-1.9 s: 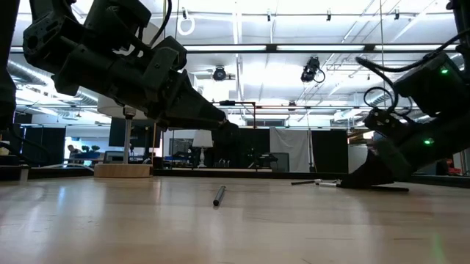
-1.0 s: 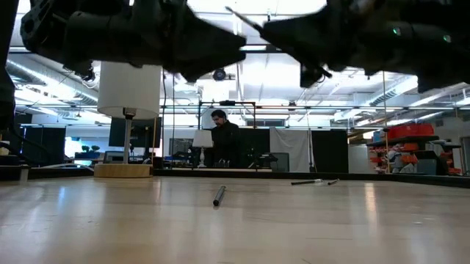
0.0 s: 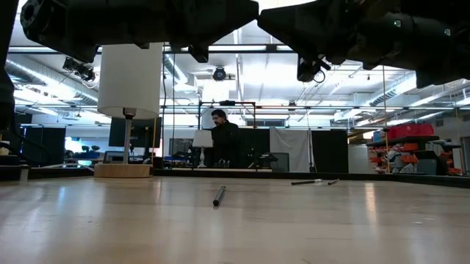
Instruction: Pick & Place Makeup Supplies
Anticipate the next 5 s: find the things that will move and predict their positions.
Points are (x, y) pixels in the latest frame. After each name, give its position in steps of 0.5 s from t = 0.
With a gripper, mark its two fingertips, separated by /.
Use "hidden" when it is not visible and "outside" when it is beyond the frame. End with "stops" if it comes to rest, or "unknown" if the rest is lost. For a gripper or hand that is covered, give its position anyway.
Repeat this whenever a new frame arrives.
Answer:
black makeup brush with silver ferrule: (279, 32) (279, 72) (271, 95) (271, 95) (286, 107) hidden hidden hidden hidden hidden hidden
robot's left gripper: (257, 14)/(257, 10) (257, 46)/(257, 44) (258, 78)/(258, 76) (258, 77)/(258, 76) (259, 72)/(262, 61) (247, 90)/(251, 77) stops
robot's right gripper: (262, 19)/(262, 20) (278, 74)/(274, 84) (267, 89)/(270, 89) (258, 90)/(259, 90) (269, 103)/(269, 103) outside outside outside outside outside outside

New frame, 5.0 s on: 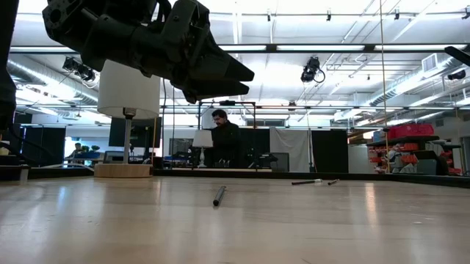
robot's left gripper: (247, 91)/(251, 78) (247, 91)/(251, 78) (247, 91)/(251, 78) (247, 91)/(251, 78) (246, 91)/(251, 79) (245, 91)/(252, 80) (262, 112)/(274, 103) (297, 155)/(312, 155) (297, 179)/(313, 181) (306, 191)/(307, 191) (299, 188)/(299, 188)
robot's right gripper: outside outside outside outside outside outside/(353, 5) (325, 26)/(327, 43) outside/(351, 12) outside/(355, 13) outside/(359, 9) outside/(373, 7)

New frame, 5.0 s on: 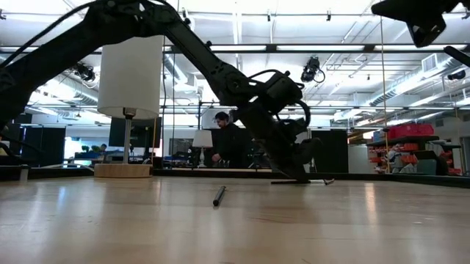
black makeup brush with silver ferrule: (300, 182) (255, 183) (254, 183) (253, 183) (252, 183) (263, 137) (274, 90) (285, 44) (290, 23) (292, 23) (303, 25)
robot's left gripper: (299, 188)/(299, 188) (270, 166)/(270, 166) (257, 172)/(261, 171) (259, 195)/(264, 196) (260, 200)/(261, 201) (265, 179)/(266, 179) (285, 119)/(285, 118) (304, 33)/(304, 32) (306, 10)/(306, 8) (306, 10)/(307, 8) (306, 33)/(308, 23)
robot's right gripper: outside/(373, 7) outside/(379, 20) (378, 5)/(369, 29) (374, 8)/(367, 31) (375, 7)/(367, 30) (376, 17)/(369, 39) (366, 94)/(366, 108) (339, 37)/(333, 56) outside/(312, 12) outside/(314, 2) (317, 10)/(317, 11)

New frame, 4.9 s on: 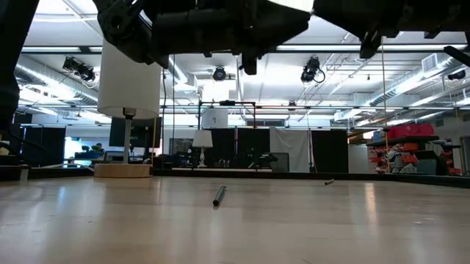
black makeup brush with silver ferrule: (295, 28) (334, 11) hidden hidden hidden hidden hidden hidden hidden hidden hidden
robot's left gripper: (306, 25)/(307, 17) (264, 72)/(272, 65) (250, 94)/(257, 92) (249, 94)/(257, 93) (249, 94)/(257, 92) (249, 95)/(257, 92) (249, 95)/(257, 92) (249, 95)/(257, 92) (227, 101)/(237, 97) (193, 129)/(207, 119) (180, 156)/(200, 146)
robot's right gripper: (314, 4)/(314, 6) outside outside outside outside outside outside outside (358, 24)/(364, 36) (316, 66)/(323, 72) (318, 45)/(316, 59)

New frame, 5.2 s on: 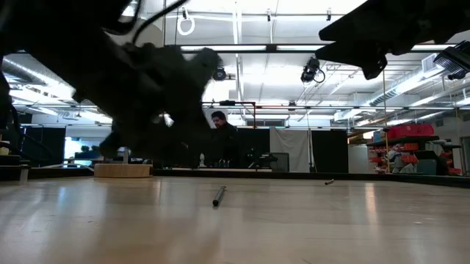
black makeup brush with silver ferrule: (219, 196) (203, 194) (187, 192) (170, 191) (170, 191) (170, 191) (197, 163) (232, 88) (251, 47) (254, 41) (272, 36)
robot's left gripper: (196, 162)/(217, 153) (203, 189)/(225, 192) (172, 202)/(187, 208) (172, 200)/(178, 205) (182, 208)/(185, 213) (176, 217)/(176, 217) (210, 182)/(211, 182) (257, 68)/(258, 67) (274, 27)/(275, 25) stops
robot's right gripper: (320, 37)/(316, 55) (320, 35)/(316, 54) (321, 38)/(317, 57) (322, 43)/(318, 62) (322, 45)/(319, 64) (327, 43)/(321, 64) (330, 45)/(323, 65) (315, 80)/(310, 96) (291, 9)/(285, 31) (290, 2)/(286, 15) (286, 11)/(285, 12)

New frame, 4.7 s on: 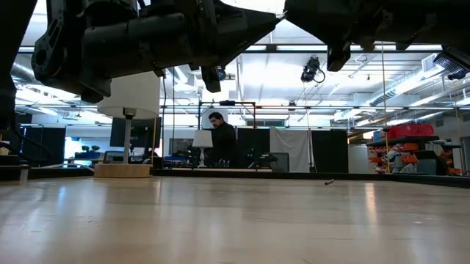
black makeup brush with silver ferrule: (254, 40) (285, 34) (326, 19) hidden hidden hidden hidden hidden hidden hidden hidden
robot's left gripper: (274, 26)/(275, 24) (275, 37)/(276, 26) (264, 81)/(275, 65) (251, 130)/(263, 121) stops
robot's right gripper: (287, 4)/(285, 11) (285, 24)/(285, 25) outside outside outside outside outside outside outside outside outside

